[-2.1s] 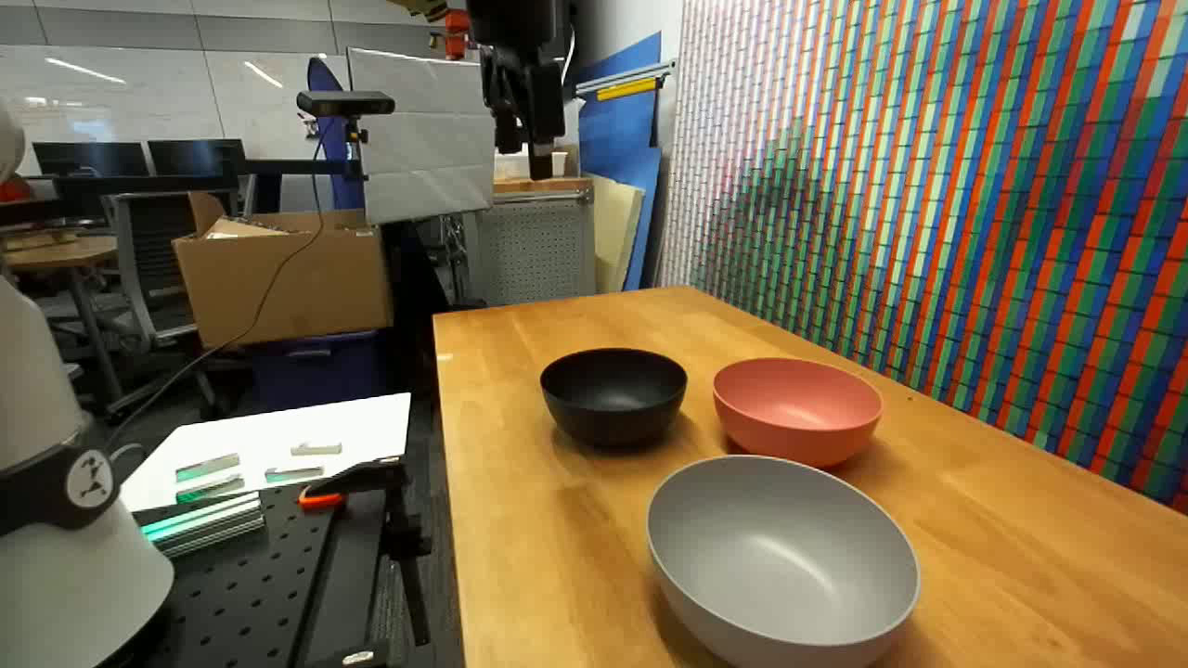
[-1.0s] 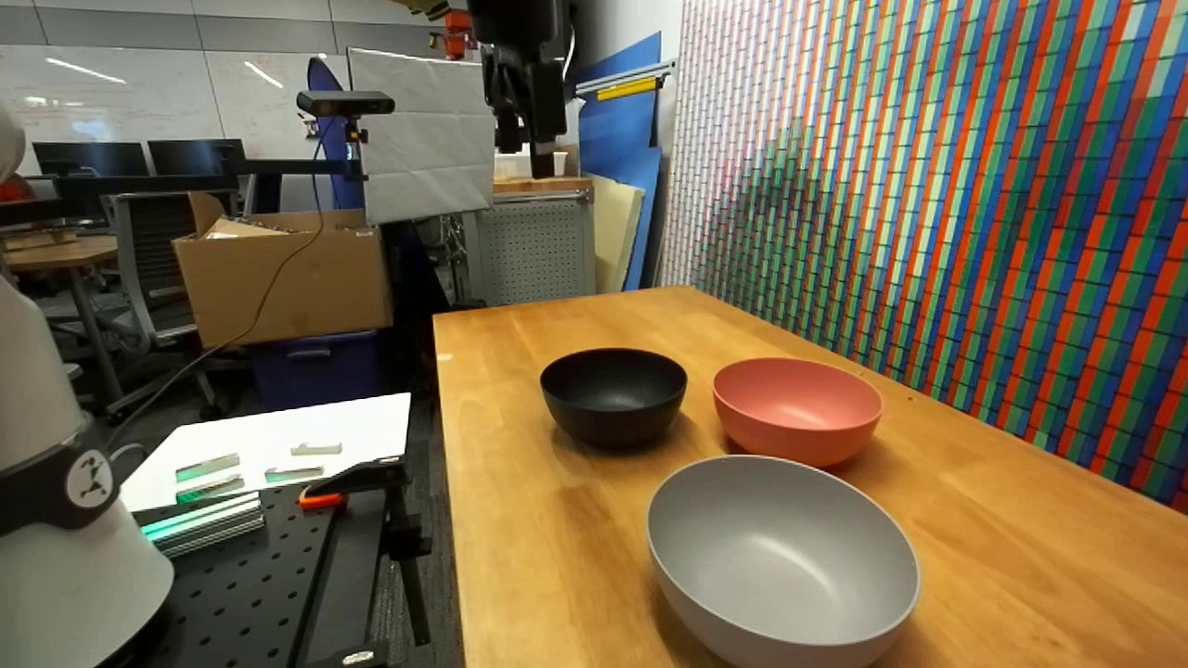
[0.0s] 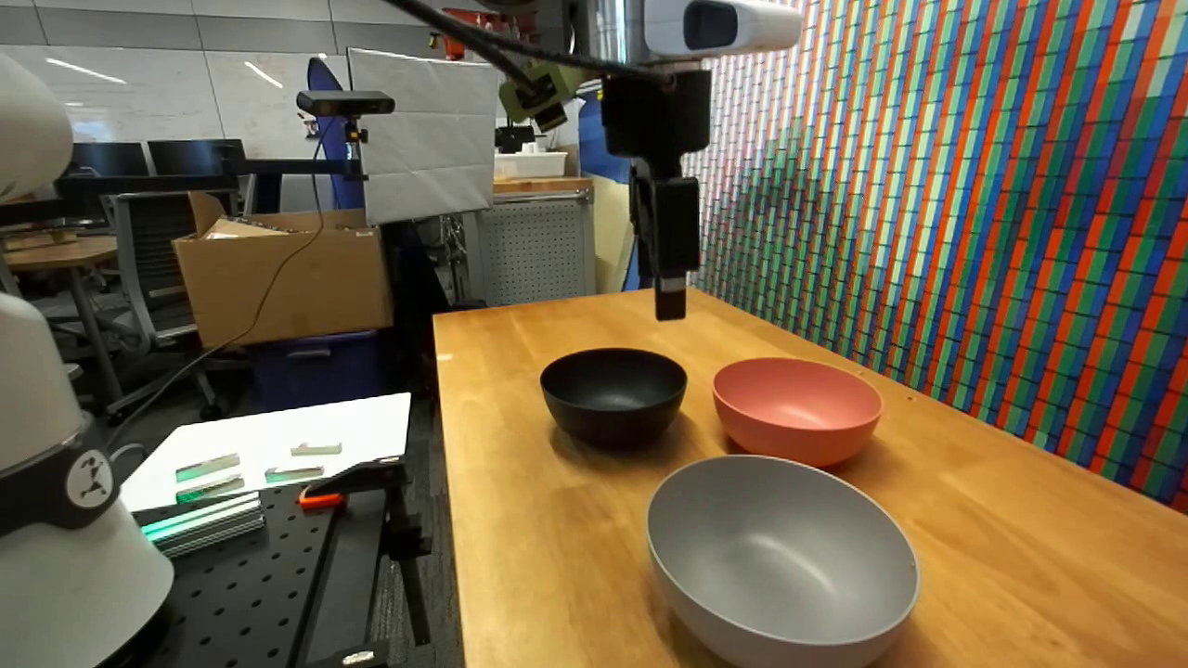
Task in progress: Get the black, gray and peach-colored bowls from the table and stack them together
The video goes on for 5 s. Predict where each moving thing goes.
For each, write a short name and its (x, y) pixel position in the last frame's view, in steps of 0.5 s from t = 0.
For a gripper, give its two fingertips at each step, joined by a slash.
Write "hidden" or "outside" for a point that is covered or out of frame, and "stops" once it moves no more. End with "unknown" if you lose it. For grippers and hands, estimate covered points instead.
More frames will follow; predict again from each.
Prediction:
gray bowl: (783, 564) (783, 564) (783, 564) (788, 568) (792, 542) (741, 408) (676, 298) (634, 299) (624, 325) (627, 353) (637, 362)
gripper: (671, 318)/(651, 280) (710, 437)/(687, 387) (728, 527)/(704, 470) (745, 522)/(733, 500) (753, 484)/(751, 481) (703, 359)/(701, 357) (645, 257)/(644, 256) (591, 270)/(589, 269) (600, 313)/(598, 312) (595, 338)/(593, 337) (599, 342)/(597, 341)

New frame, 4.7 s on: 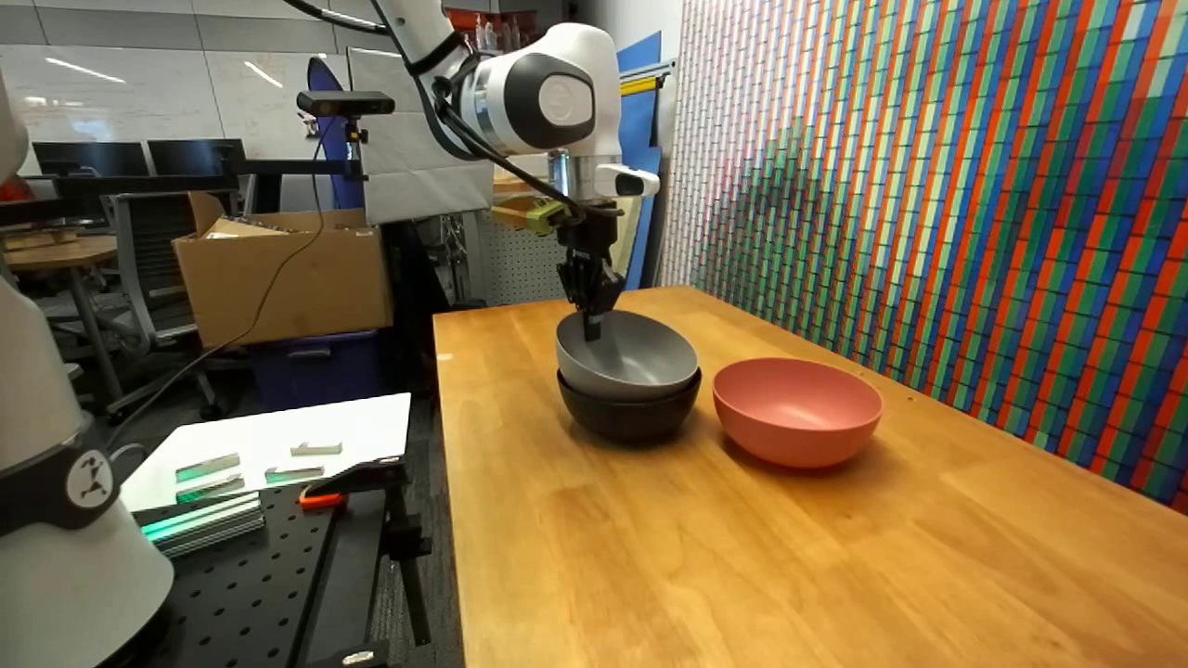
peach-colored bowl: (796, 412) (797, 412) (804, 414) (804, 414) (804, 414) (804, 414) (804, 414) (804, 414) (797, 398) (802, 401) (802, 377)
gripper: (592, 339)/(590, 338) (607, 345)/(605, 345) (612, 348)/(599, 344) (647, 295)/(615, 288) (713, 224)/(676, 217) (774, 262)/(735, 247) (780, 324)/(746, 303) (775, 374)/(743, 350) (755, 400)/(737, 386) (764, 385)/(761, 383) (765, 353)/(763, 352)

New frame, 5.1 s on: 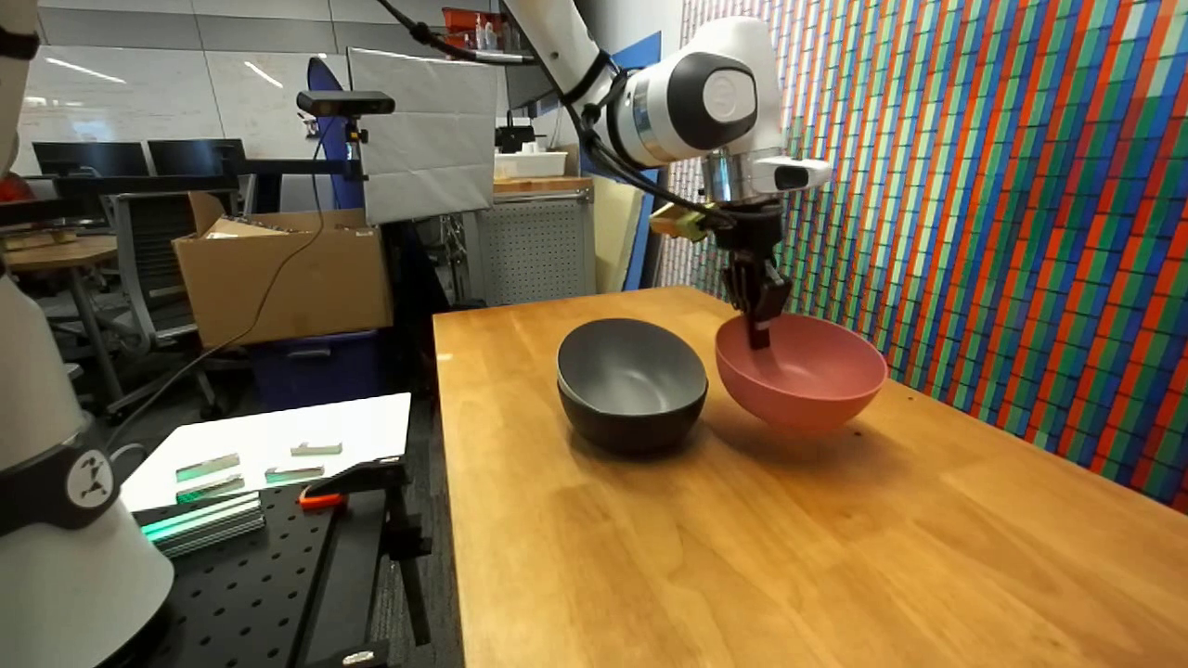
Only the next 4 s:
peach-colored bowl: (802, 373) (717, 310) (663, 317) (645, 353) (631, 364) (634, 368) (624, 360) stops
gripper: (760, 347)/(758, 346) (684, 292)/(683, 291) (635, 298)/(634, 297) (619, 330)/(618, 328) (610, 339)/(608, 337) (613, 350)/(611, 348) (618, 351)/(600, 335) (649, 256)/(618, 241) (651, 175)/(617, 165)

